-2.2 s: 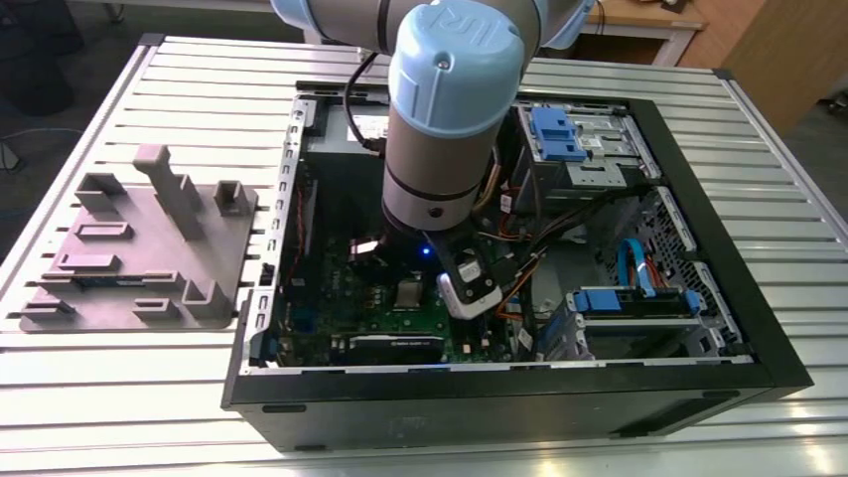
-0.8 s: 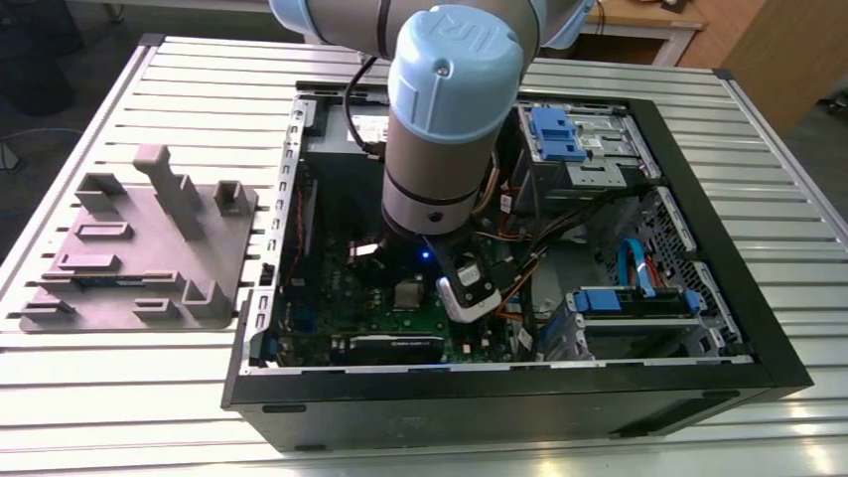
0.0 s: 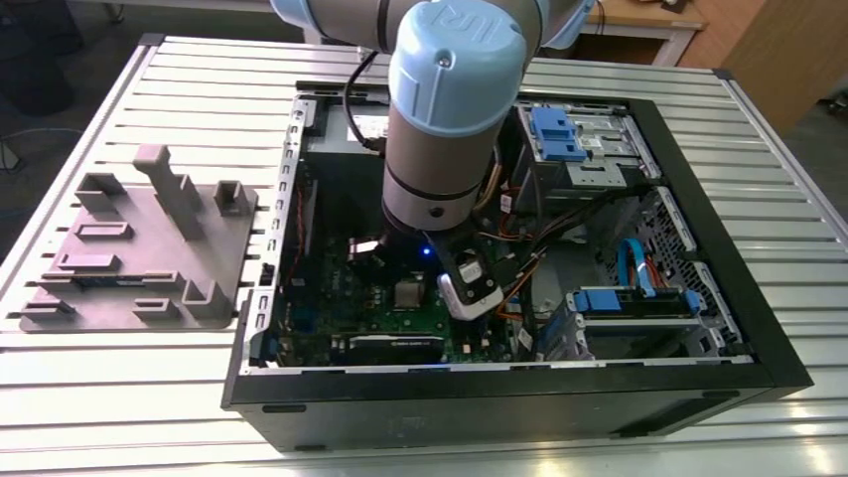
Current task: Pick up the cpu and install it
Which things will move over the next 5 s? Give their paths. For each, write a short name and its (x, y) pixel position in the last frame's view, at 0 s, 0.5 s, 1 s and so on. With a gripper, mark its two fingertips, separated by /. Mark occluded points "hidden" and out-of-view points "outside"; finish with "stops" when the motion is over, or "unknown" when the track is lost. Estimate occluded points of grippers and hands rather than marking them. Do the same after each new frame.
gripper: (430, 302)/(399, 303) (430, 302)/(399, 302) (426, 302)/(403, 302) (418, 302)/(411, 302) (414, 302)/(414, 302) (415, 303)/(415, 303) (415, 304)/(415, 304) (415, 304)/(415, 304) (415, 304)/(415, 304) stops

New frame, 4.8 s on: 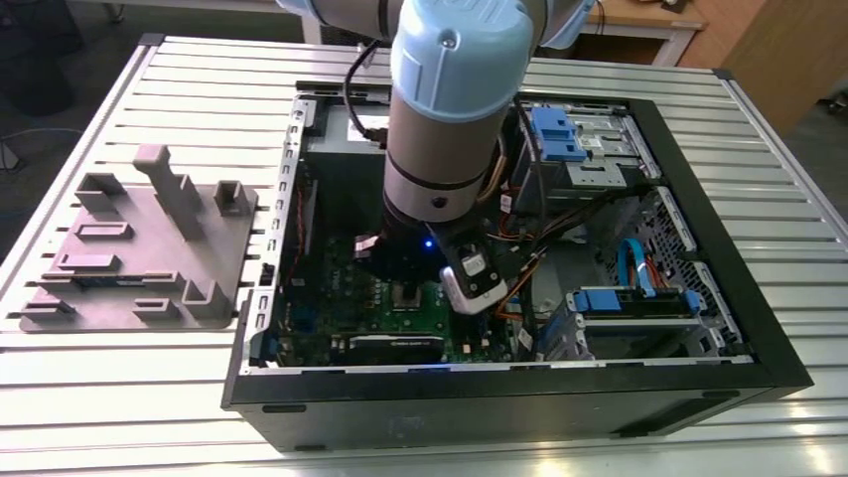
gripper: (416, 299)/(415, 299) (416, 294)/(416, 294) (416, 292)/(416, 292) (416, 292)/(416, 292) (418, 292)/(417, 292) (423, 292)/(423, 292) (430, 292)/(429, 292) (432, 292)/(432, 292) (433, 291)/(432, 291) (436, 291)/(435, 291) (444, 290)/(444, 290)

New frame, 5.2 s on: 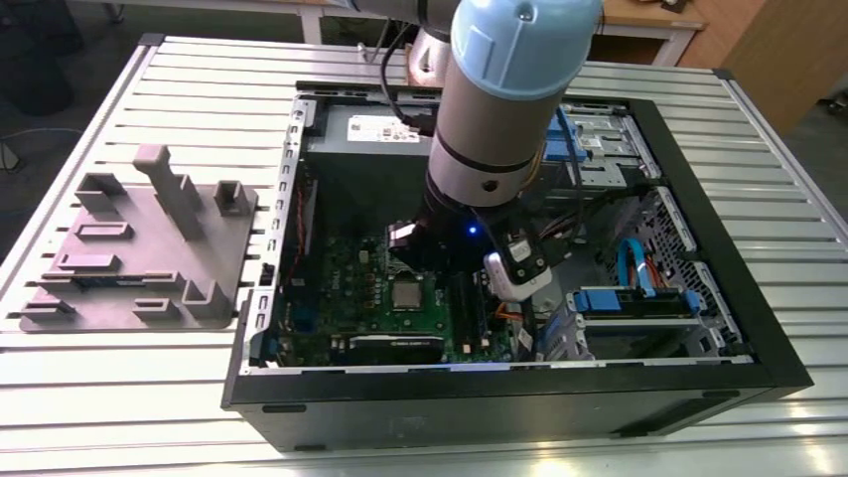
gripper: (446, 289)/(446, 289) (448, 287)/(448, 287) (448, 286)/(448, 286) (448, 284)/(448, 284) (447, 281)/(447, 281) (447, 277)/(447, 277) (446, 273)/(446, 273) (446, 268)/(446, 268) (450, 268)/(449, 268) stops

